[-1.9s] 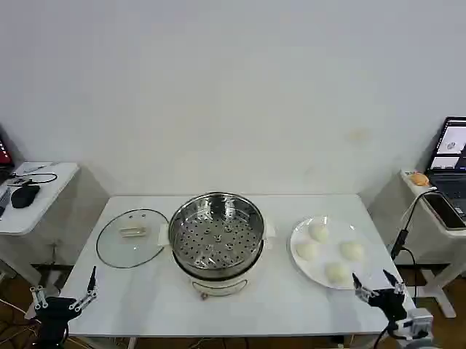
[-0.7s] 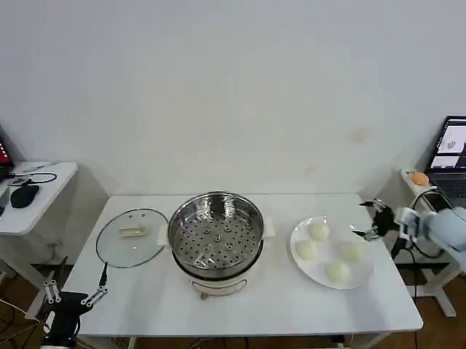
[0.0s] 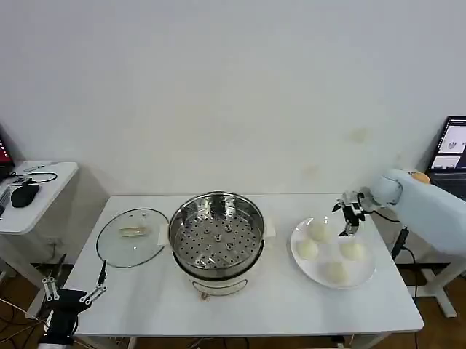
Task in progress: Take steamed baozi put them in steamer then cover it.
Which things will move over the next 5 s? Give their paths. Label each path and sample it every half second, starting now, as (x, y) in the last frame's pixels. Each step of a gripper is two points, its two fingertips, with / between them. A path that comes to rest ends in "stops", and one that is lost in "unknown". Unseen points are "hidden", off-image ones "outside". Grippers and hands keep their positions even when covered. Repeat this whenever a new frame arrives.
white baozi: (319, 232) (319, 232) (319, 232) (319, 232) (317, 231) (317, 228) (293, 215) (269, 201) (248, 198) (232, 210) (222, 218)
robot's right gripper: (337, 235)/(331, 215) (331, 235)/(325, 216) (326, 240)/(320, 221) (323, 243)/(317, 225) (321, 242)/(316, 227) (322, 237)/(317, 223) (309, 213)/(301, 199) (274, 200)/(259, 188) (245, 204)/(227, 198) (233, 220)/(215, 217) (231, 222)/(213, 221)

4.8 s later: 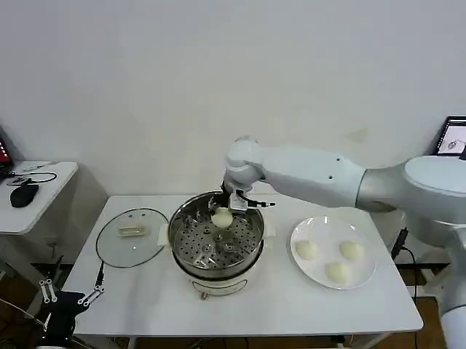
white baozi: (307, 250) (307, 250) (307, 250) (307, 250) (307, 250) (307, 250) (307, 250) (306, 250) (306, 249) (292, 232) (278, 215)
robot's left gripper: (67, 254)/(103, 259) (66, 254)/(102, 259) (68, 254)/(104, 259) (76, 252)/(112, 258) (79, 254)/(114, 259) (76, 253)/(111, 258) (76, 248)/(112, 253) stops
robot's right gripper: (231, 222)/(213, 220) (232, 223)/(208, 222) (231, 217)/(208, 213) (263, 207)/(246, 189) (303, 226)/(294, 206) (313, 246)/(305, 226) (312, 257)/(306, 238) (310, 262)/(304, 243) (308, 259)/(304, 246) (306, 248)/(302, 235) (280, 223)/(276, 209)

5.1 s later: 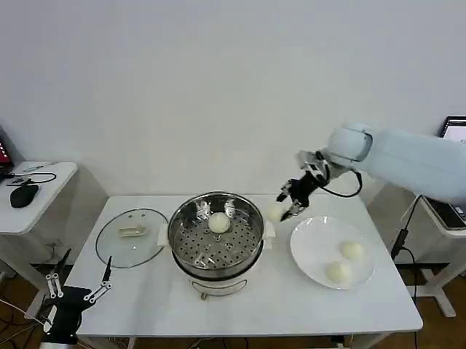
white baozi: (275, 212) (231, 221) (206, 229) (197, 235) (195, 237) stops
robot's left gripper: (74, 248)/(111, 255) (71, 248)/(108, 254) (70, 248)/(106, 253) (69, 249)/(105, 254) (68, 250)/(105, 255) (70, 251)/(106, 256) (77, 247)/(112, 254) (92, 242)/(126, 249) (99, 240)/(133, 248) (105, 241)/(138, 249) (113, 242)/(145, 250)
robot's right gripper: (271, 221)/(267, 206) (222, 233)/(219, 217) (200, 243)/(199, 228) (197, 246)/(197, 231) (194, 250)/(194, 230) (195, 244)/(196, 221) (217, 217)/(216, 194) (276, 217)/(273, 194) (332, 251)/(322, 229) (345, 271)/(333, 250) (345, 279)/(332, 258)

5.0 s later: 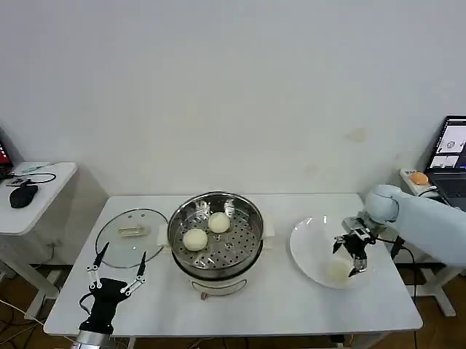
white baozi: (338, 272) (338, 272) (338, 272) (338, 270) (336, 265) (323, 230) (280, 198) (257, 218) (235, 238) (218, 255) (218, 258)
robot's left gripper: (113, 242)/(145, 250) (117, 243)/(149, 251) (117, 243)/(149, 251) (114, 242)/(146, 250) (112, 243)/(144, 251) (109, 243)/(142, 251) (103, 245)/(137, 252) (93, 245)/(128, 252) (89, 247)/(124, 253) stops
robot's right gripper: (345, 279)/(332, 258) (345, 283)/(332, 262) (342, 284)/(329, 264) (341, 285)/(328, 265) (339, 278)/(328, 261) (325, 242)/(312, 226) (286, 209)/(269, 196) (243, 223)/(222, 217) (231, 245)/(209, 244) (229, 260)/(207, 262) (232, 263)/(206, 265)

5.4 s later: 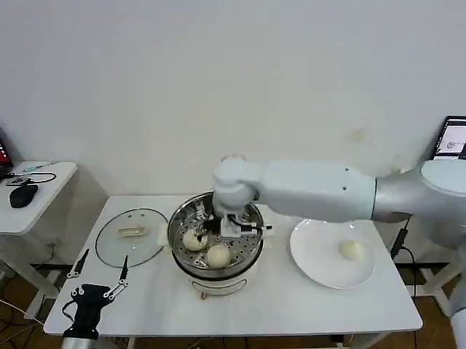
white baozi: (352, 250) (352, 250) (352, 250) (352, 250) (352, 250) (351, 250) (349, 247) (337, 227) (304, 213) (260, 205) (240, 223)
robot's right gripper: (230, 250)/(203, 249) (250, 219)/(227, 206) (309, 216)/(297, 197) (341, 242)/(332, 223) (354, 256)/(346, 237) (355, 262)/(348, 243) (353, 259)/(347, 246) (347, 246)/(342, 233) (308, 216)/(303, 202) (263, 214)/(258, 198) (242, 232)/(236, 216)

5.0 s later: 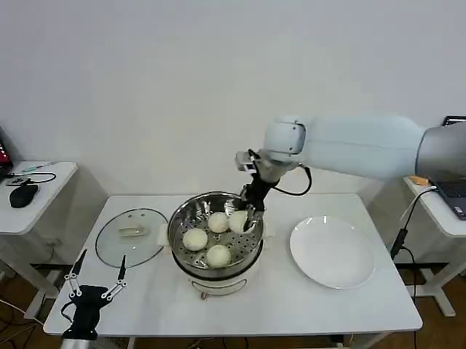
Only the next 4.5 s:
white baozi: (240, 222) (239, 229) (239, 232) (239, 237) (239, 242) stops
robot's left gripper: (90, 248)/(125, 254) (87, 251)/(121, 256) (87, 252)/(121, 257) (88, 252)/(122, 256) (90, 246)/(124, 251) (93, 234)/(128, 240) (96, 227)/(131, 233) (92, 225)/(128, 231) (93, 229)/(129, 235) (93, 236)/(128, 243)
robot's right gripper: (242, 231)/(237, 215) (242, 240)/(237, 225) (242, 244)/(237, 228) (240, 243)/(234, 221) (234, 214)/(232, 192) (240, 165)/(253, 148) (280, 154)/(302, 146) (302, 195)/(327, 192) (307, 228)/(334, 226) (310, 237)/(337, 236)

